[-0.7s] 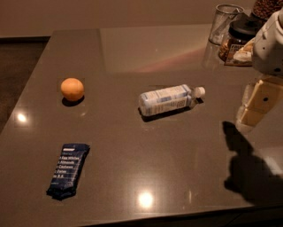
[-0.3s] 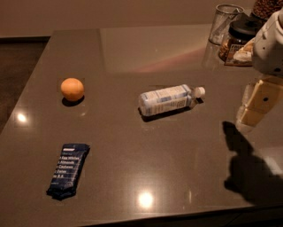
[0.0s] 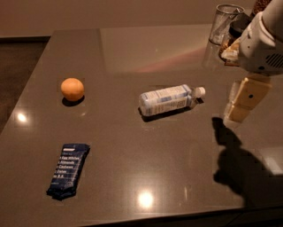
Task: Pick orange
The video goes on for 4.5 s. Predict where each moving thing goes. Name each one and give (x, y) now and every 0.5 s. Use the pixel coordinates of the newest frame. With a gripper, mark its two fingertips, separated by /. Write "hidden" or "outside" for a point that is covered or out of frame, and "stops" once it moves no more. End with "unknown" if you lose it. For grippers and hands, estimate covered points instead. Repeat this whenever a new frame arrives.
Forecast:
orange: (73, 90) (73, 90) (73, 90) (73, 90) (73, 90) (73, 90) (73, 90) (72, 89) (69, 88) (68, 80)
robot gripper: (229, 126)/(233, 97) (193, 118)/(194, 90) (160, 107)/(162, 82) (131, 98)/(133, 74) (105, 91)/(107, 69) (85, 97)/(88, 75) (74, 103)/(78, 80) (69, 104)/(73, 82) (66, 99)/(70, 82) (65, 90)/(69, 74)

